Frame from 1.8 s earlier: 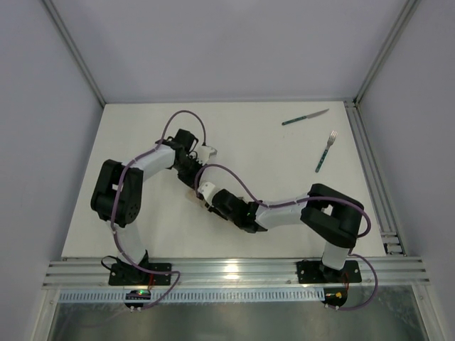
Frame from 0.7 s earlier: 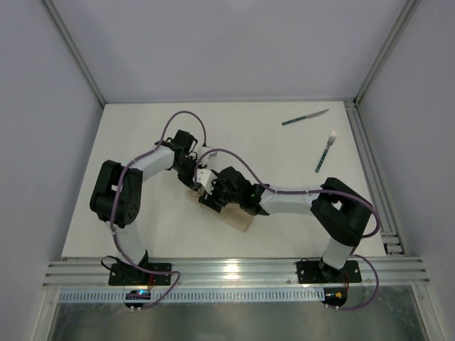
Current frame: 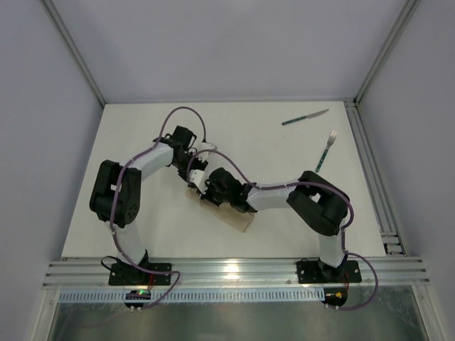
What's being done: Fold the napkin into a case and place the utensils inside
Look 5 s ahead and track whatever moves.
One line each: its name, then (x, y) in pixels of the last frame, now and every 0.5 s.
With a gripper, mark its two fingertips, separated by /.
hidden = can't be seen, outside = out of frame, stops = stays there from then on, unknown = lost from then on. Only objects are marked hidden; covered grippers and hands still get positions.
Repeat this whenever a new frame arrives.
beige cloth napkin: (220, 209) (224, 198) (223, 196) (223, 195) (223, 195) (222, 195) (220, 197) (217, 201) stops
robot's left gripper: (197, 184)/(200, 186) (184, 162)/(191, 167) (198, 166)/(206, 174) (192, 171)/(200, 176) (195, 181)/(202, 186) (196, 181)/(200, 185) (199, 179)/(199, 179) (198, 174)/(200, 175) stops
robot's right gripper: (205, 194)/(205, 194) (214, 183)/(214, 183) (211, 180)/(211, 180) (211, 180)/(211, 180) (211, 180)/(211, 180) (210, 180)/(210, 180) (213, 180)/(213, 180) (210, 185)/(210, 185) (210, 188)/(210, 188) (207, 187)/(207, 187) (206, 186)/(206, 186)

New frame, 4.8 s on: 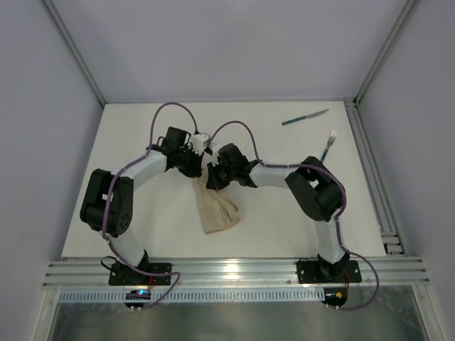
beige cloth napkin: (215, 202) (214, 201) (213, 201) (213, 200) (212, 200) (211, 200) (210, 200) (206, 202) (204, 204) (203, 204) (200, 205)
robot's right gripper: (207, 187)/(207, 187) (206, 185)/(206, 185) (205, 183)/(209, 182) (200, 178)/(203, 177) (197, 176)/(197, 176) (201, 174)/(203, 174) (206, 193)/(213, 188) (207, 198)/(213, 193) (203, 200)/(212, 191) (207, 205)/(209, 203) (198, 194)/(198, 194)

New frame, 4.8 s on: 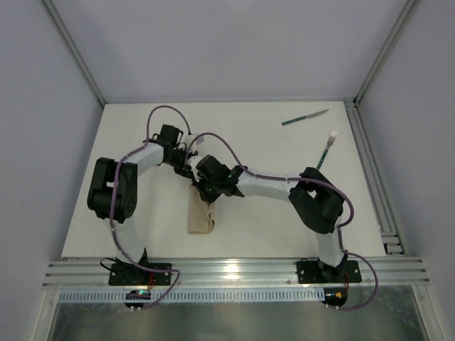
beige cloth napkin: (201, 205) (198, 206) (197, 206) (200, 207) (204, 207) (204, 207) (204, 207) (206, 209) (211, 208) (213, 204) (214, 203)
robot's left gripper: (199, 179)/(199, 179) (200, 178)/(200, 178) (201, 180)/(201, 180) (202, 182)/(203, 182) (210, 184)/(211, 184) (212, 185)/(212, 185) (212, 183)/(212, 183) (212, 181)/(216, 183) (213, 180)/(217, 188) (210, 204)/(213, 213) (196, 202)/(197, 203)
robot's right gripper: (203, 199)/(203, 199) (199, 200)/(199, 200) (196, 202)/(199, 199) (198, 187)/(204, 180) (218, 177)/(226, 171) (215, 180)/(223, 174) (218, 180)/(222, 177) (226, 184)/(226, 184) (237, 187)/(238, 186) (240, 184)/(240, 184) (243, 184)/(243, 184)

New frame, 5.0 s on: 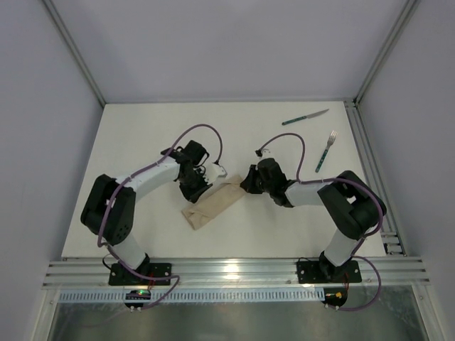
beige cloth napkin: (214, 202) (214, 202) (214, 202) (215, 203) (214, 203) (213, 204) (212, 203) (211, 200) (212, 198) (213, 196) (212, 190)
robot's left gripper: (195, 201)/(196, 202) (195, 191)/(199, 197) (195, 213)/(198, 220) (192, 203)/(192, 203) (191, 207)/(191, 207) (190, 210)/(190, 210) (189, 210)/(189, 210) (185, 196)/(188, 202) (196, 196)/(197, 197) (193, 199)/(193, 199) (190, 188)/(190, 188)
robot's right gripper: (243, 184)/(243, 184) (243, 184)/(243, 184) (243, 185)/(243, 185) (245, 187)/(246, 187) (244, 188)/(246, 188) (241, 178)/(248, 174) (224, 191)/(224, 191) (224, 187)/(224, 187) (226, 184)/(226, 184) (225, 181)/(230, 178) (233, 151)/(241, 147)

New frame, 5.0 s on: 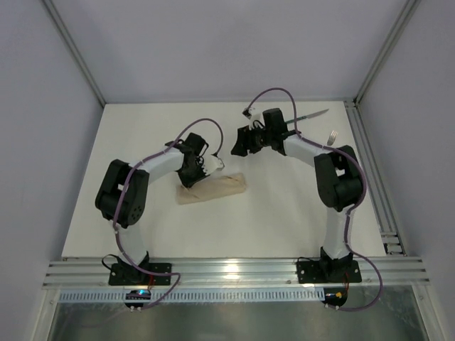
beige cloth napkin: (212, 189) (212, 179) (213, 180) (212, 184) (209, 185) (212, 185) (214, 185) (215, 186) (218, 188) (252, 180) (282, 172)
robot's left gripper: (190, 187)/(190, 187) (194, 170)/(194, 170) (197, 168)/(197, 168) (199, 168)/(199, 168) (197, 159)/(201, 165) (185, 162)/(198, 170) (190, 169)/(195, 172) (192, 170)/(195, 172) (188, 168)/(193, 171) (180, 156)/(187, 161) (174, 152)/(183, 157)
robot's right gripper: (231, 153)/(240, 149) (221, 169)/(228, 166) (220, 175)/(225, 175) (218, 182)/(220, 182) (218, 185)/(218, 185) (220, 186)/(220, 186) (218, 187)/(219, 187) (213, 186)/(213, 186) (220, 187)/(220, 187) (243, 178)/(243, 178) (279, 171)/(279, 171)

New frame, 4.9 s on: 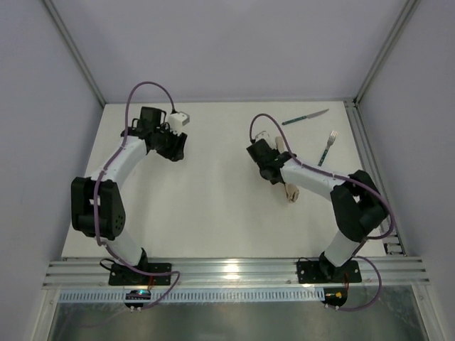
beige cloth napkin: (287, 170) (260, 184) (255, 187) (253, 187) (251, 187) stops
green-handled fork: (326, 151) (326, 151) (326, 151) (326, 151) (326, 151) (326, 151) (326, 151) (326, 152) (312, 147) (275, 147) (244, 150)
robot's left gripper: (175, 153)/(183, 157) (173, 151)/(181, 156) (172, 151)/(182, 156) (203, 143)/(211, 148) (239, 161)/(244, 167) (234, 167)/(240, 173) (237, 155)/(245, 163) (224, 157)/(231, 165) (221, 158)/(228, 166) (221, 155)/(230, 162) (224, 158)/(230, 162)
robot's right gripper: (282, 168)/(282, 168) (252, 190)/(252, 190) (224, 200)/(232, 189) (255, 197)/(255, 197) (254, 212)/(254, 212) (263, 183)/(273, 181) (327, 143)/(341, 150) (323, 148)/(333, 153) (324, 151)/(324, 151) (251, 129)/(251, 129) (243, 149)/(243, 149)

